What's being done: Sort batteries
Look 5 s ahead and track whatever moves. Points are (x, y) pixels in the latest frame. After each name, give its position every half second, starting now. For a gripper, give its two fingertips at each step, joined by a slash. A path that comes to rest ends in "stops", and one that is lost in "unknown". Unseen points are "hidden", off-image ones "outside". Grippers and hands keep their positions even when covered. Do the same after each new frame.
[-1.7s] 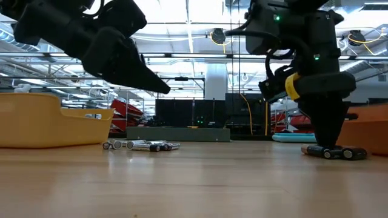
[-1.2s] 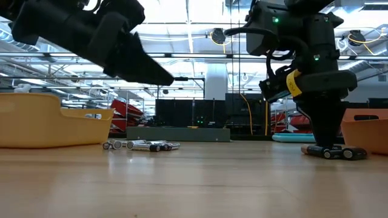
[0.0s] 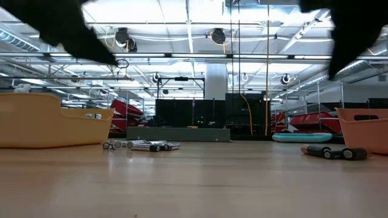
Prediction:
robot's left gripper: (119, 64)/(116, 57) (116, 93)/(111, 90) (127, 120)/(117, 124) (137, 125)/(125, 130) (141, 132)/(133, 134) (138, 132)/(141, 132) (142, 129)/(148, 131) (119, 129)/(116, 135) (103, 139)/(93, 144) (109, 143)/(99, 148) (110, 144)/(98, 149)
robot's right gripper: (331, 75)/(331, 79) (252, 78)/(257, 78) (247, 78)/(251, 76) (249, 85)/(253, 82) (250, 89)/(254, 86) (250, 89)/(254, 86) (251, 90)/(254, 87) (254, 94)/(258, 91) stops

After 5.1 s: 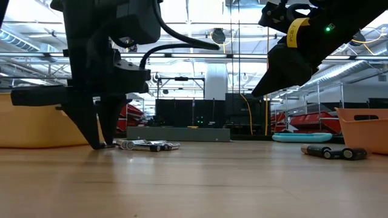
silver battery: (107, 145) (100, 144) (97, 144) (89, 144) (89, 144) (82, 145) (79, 145) (55, 150) (31, 156) (18, 158) (21, 157)
robot's left gripper: (110, 144)/(98, 149) (98, 135)/(89, 138) (103, 137)/(103, 141) (96, 155)/(95, 160) (95, 148)/(94, 153) (74, 150)/(72, 152) (84, 139)/(84, 140) (93, 85)/(92, 84) outside (1, 175)/outside (14, 140)/outside
robot's right gripper: (254, 94)/(257, 91) (254, 94)/(257, 91) (254, 95)/(257, 92) (254, 95)/(257, 92) (253, 95)/(257, 92) (253, 94)/(256, 92) (252, 93)/(255, 91) (250, 94)/(254, 92) stops

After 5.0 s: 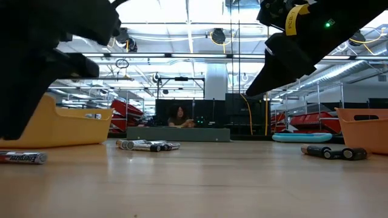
silver battery: (21, 157) (16, 158) (25, 157) (51, 154) (76, 151) (101, 148) (109, 124) hidden hidden hidden hidden
robot's left gripper: (14, 140)/outside (44, 137)/outside (27, 160)/(22, 161) (71, 104)/(71, 104) (118, 127)/(109, 134) (101, 166)/(98, 168) (114, 127)/(113, 128) (62, 89)/(61, 90) (101, 89)/(99, 90) (122, 125)/(110, 129) (125, 139)/(108, 145)
robot's right gripper: (248, 94)/(252, 92) (248, 94)/(252, 92) (248, 94)/(252, 92) (241, 95)/(244, 92) (230, 94)/(233, 92) (235, 93)/(238, 92) (235, 93)/(238, 91) (234, 92)/(237, 91) (231, 93)/(235, 92) (234, 94)/(237, 92) (235, 95)/(238, 93)

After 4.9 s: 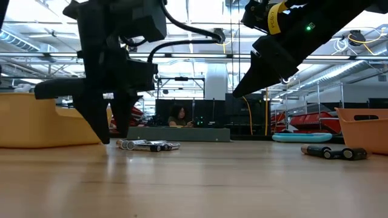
silver battery: (122, 144) (117, 135) (113, 126) (108, 116) hidden hidden hidden hidden hidden hidden hidden
robot's left gripper: (124, 138)/(107, 144) (128, 140)/(111, 145) (115, 162)/(107, 164) (118, 121)/(115, 122) (95, 94)/(94, 94) (105, 92)/(104, 91) (124, 127)/(118, 130) (132, 142)/(125, 145) (125, 144)/(124, 144) (87, 91)/(87, 91) (130, 61)/(132, 59)
robot's right gripper: (235, 95)/(238, 93) (235, 95)/(238, 93) (235, 95)/(238, 93) (234, 94)/(237, 92) (235, 92)/(238, 91) (232, 91)/(235, 90) (231, 88)/(234, 87) (233, 86)/(236, 85) (237, 90)/(240, 89) (237, 90)/(239, 89) (262, 110)/(263, 109)

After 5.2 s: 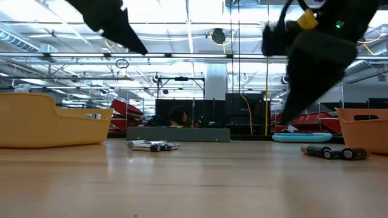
black and copper battery: (316, 151) (316, 151) (316, 151) (316, 151) (315, 151) (308, 151) (303, 113) hidden hidden hidden hidden
robot's left gripper: (145, 51)/(148, 53) (155, 67)/(159, 71) (155, 61)/(159, 63) (155, 62)/(159, 64) (155, 62)/(159, 64) (156, 62)/(160, 63) (155, 63)/(159, 66) (155, 65)/(158, 67) (156, 67)/(160, 69) (154, 72)/(158, 74) (153, 70)/(157, 72)
robot's right gripper: (278, 123)/(279, 123) (291, 128)/(299, 129) (294, 111)/(306, 114) (309, 133)/(326, 134) (312, 154)/(327, 152) (317, 167)/(319, 167) (312, 98)/(314, 97) outside (327, 81)/(331, 82) (324, 113)/(314, 111) (344, 155)/(331, 149)

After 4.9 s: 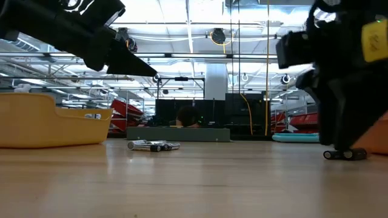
black and copper battery: (336, 154) (344, 155) (353, 155) (341, 153) (330, 150) (323, 148) (317, 147) (315, 146) stops
black and copper battery: (356, 154) (384, 157) hidden hidden hidden hidden hidden hidden hidden hidden hidden
robot's left gripper: (153, 70)/(156, 72) (153, 71)/(157, 74) (153, 73)/(156, 76) (151, 77)/(154, 80) (152, 80)/(157, 83) (154, 80)/(160, 83) (154, 80)/(161, 82) (155, 83)/(160, 85) (156, 84)/(160, 85) (157, 83)/(163, 85) (157, 90)/(161, 92)
robot's right gripper: (339, 148)/(326, 143) (348, 169)/(336, 163) (321, 142)/(317, 141) outside outside outside outside outside outside (339, 81)/(338, 80) (288, 97)/(290, 98)

